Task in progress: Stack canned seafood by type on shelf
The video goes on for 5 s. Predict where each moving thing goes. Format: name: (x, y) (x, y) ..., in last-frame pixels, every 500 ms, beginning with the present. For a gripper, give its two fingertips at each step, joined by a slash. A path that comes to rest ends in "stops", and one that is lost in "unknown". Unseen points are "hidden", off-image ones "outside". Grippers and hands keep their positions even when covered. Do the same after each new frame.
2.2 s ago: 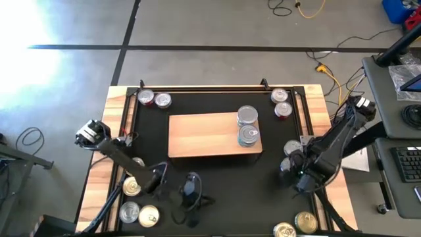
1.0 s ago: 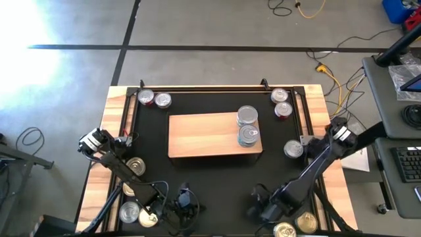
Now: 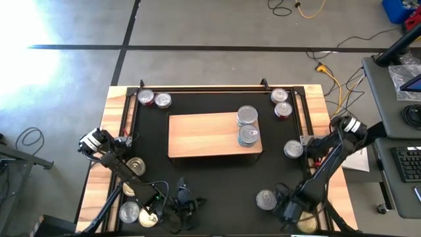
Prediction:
silver can: (266, 199) (266, 199) (255, 199) (246, 198) (246, 198) (222, 200) (215, 201) (210, 201) stops
left gripper: (207, 201)/(205, 198) (204, 207)/(203, 204) (205, 210)/(204, 207) (205, 213)/(203, 209) (201, 213)/(200, 209) (201, 215)/(201, 209) (200, 219)/(199, 209) (198, 220)/(195, 203) (204, 213)/(198, 194) (210, 214)/(202, 194) (211, 216)/(205, 195)
right gripper: (282, 217)/(299, 206) (291, 201)/(307, 190) (263, 203)/(277, 189) (238, 205)/(251, 189) (252, 206)/(255, 187) (236, 206)/(240, 186) (230, 208)/(231, 189) (225, 209)/(227, 189) (223, 208)/(224, 188) (216, 207)/(218, 187) (213, 211)/(214, 191)

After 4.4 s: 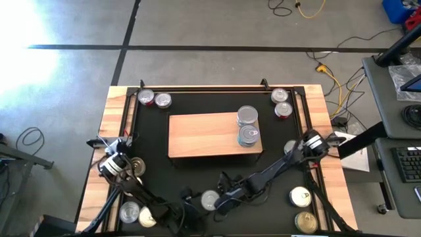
silver can: (210, 201) (211, 204) (211, 206) (204, 197) (200, 167) (203, 142) (205, 135) (205, 134) (206, 132) (210, 132) (218, 127)
left gripper: (209, 213)/(202, 194) (211, 215)/(204, 195) (213, 218)/(207, 196) (206, 208)/(202, 187) (202, 178)/(201, 157) (206, 152)/(205, 132) (208, 145)/(208, 125) (209, 144)/(208, 124) (209, 142)/(209, 122) (207, 142)/(206, 120) (202, 137)/(200, 116)
right gripper: (217, 206)/(218, 186) (214, 210)/(215, 190) (211, 214)/(211, 194) (218, 196)/(220, 181) (216, 162)/(220, 155) (207, 143)/(209, 131) (203, 141)/(204, 123) (203, 142)/(204, 123) (203, 142)/(204, 122) (207, 141)/(209, 122) (215, 136)/(219, 117)

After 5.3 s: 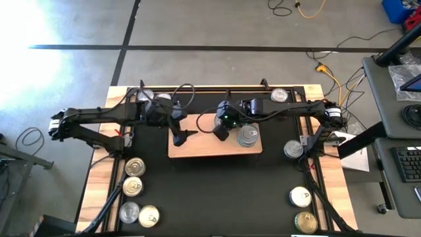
silver can: (130, 212) (130, 212) (130, 212) (130, 212) hidden (130, 212) (130, 212) (131, 212) (132, 212) hidden (172, 223)
gold can: (149, 216) (149, 216) (149, 216) (149, 216) (149, 216) (151, 215) (152, 203) (151, 185) (150, 171) stops
gold can: (136, 167) (136, 167) (136, 167) hidden (136, 167) (136, 167) (136, 165) (136, 161) stops
left gripper: (199, 132)/(195, 113) (196, 132)/(192, 113) (193, 133)/(189, 114) (151, 174)/(157, 159) (137, 210)/(151, 197) (144, 223)/(157, 207) (141, 221)/(154, 206) (132, 219)/(148, 206) (128, 219)/(145, 208) (142, 225)/(157, 212) (167, 231)/(179, 215)
right gripper: (220, 130)/(225, 112) (222, 130)/(228, 111) (224, 129)/(230, 111) (220, 130)/(225, 109) (211, 139)/(218, 121) (219, 167)/(226, 154) (229, 184)/(235, 173) (234, 185)/(238, 179) (238, 187)/(240, 184) stops

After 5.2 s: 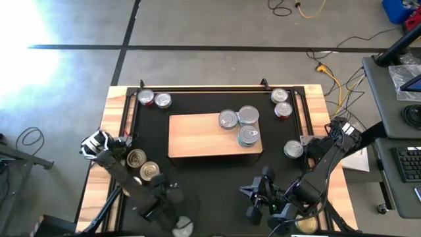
silver can: (183, 226) (183, 228) (184, 228) (188, 225) (195, 215) (201, 205) (203, 203) (203, 203) (203, 205) stops
left gripper: (178, 235)/(188, 218) (178, 236)/(189, 219) (180, 236)/(190, 220) (184, 233)/(193, 216) (189, 225)/(195, 206) (194, 217)/(197, 197) (192, 215)/(194, 197) (190, 213)/(192, 194) (195, 215)/(195, 195) (200, 218)/(200, 197) (204, 218)/(204, 197)
right gripper: (239, 190)/(241, 187) (238, 189)/(240, 186) (238, 189)/(240, 187) (238, 192)/(240, 188) (236, 198)/(238, 192) (235, 204)/(236, 195) (226, 213)/(227, 197) (213, 215)/(214, 195) (206, 215)/(208, 194) (202, 215)/(203, 195) (200, 214)/(202, 194)

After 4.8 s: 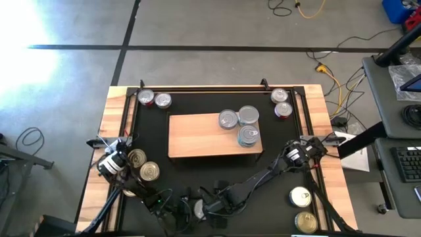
silver can: (204, 209) (206, 207) (209, 200) (218, 172) (222, 124) (226, 111) (227, 115) stops
left gripper: (203, 219)/(203, 198) (205, 217)/(206, 196) (209, 211)/(211, 190) (218, 182)/(220, 162) (225, 134)/(222, 115) (228, 121)/(226, 101) (229, 125)/(228, 105) stops
right gripper: (199, 215)/(201, 195) (202, 212)/(203, 192) (209, 204)/(210, 184) (230, 175)/(233, 155) (233, 140)/(237, 118) (223, 117)/(224, 97) (224, 121)/(225, 102) (223, 123)/(225, 104) stops

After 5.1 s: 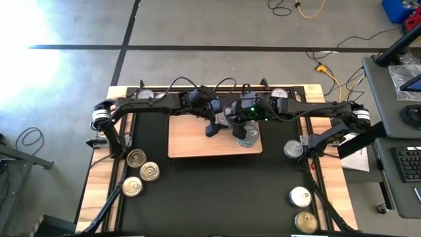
silver can: (226, 117) (227, 116) (228, 116) (229, 116) (228, 115) (228, 116) (233, 117) stops
left gripper: (230, 127)/(228, 107) (230, 127)/(228, 106) (231, 126)/(229, 106) (232, 126)/(230, 106) (232, 126)/(230, 105) (231, 127)/(229, 103) (225, 126)/(223, 103) (217, 120)/(214, 100) (210, 131)/(209, 111) (211, 135)/(210, 117) (221, 129)/(214, 114)
right gripper: (223, 126)/(226, 106) (223, 126)/(226, 106) (222, 125)/(225, 106) (221, 125)/(224, 106) (222, 125)/(225, 106) (224, 126)/(227, 106) (228, 126)/(232, 107) (229, 127)/(233, 106) (226, 125)/(232, 107) (237, 148)/(242, 130) (269, 199)/(271, 176)

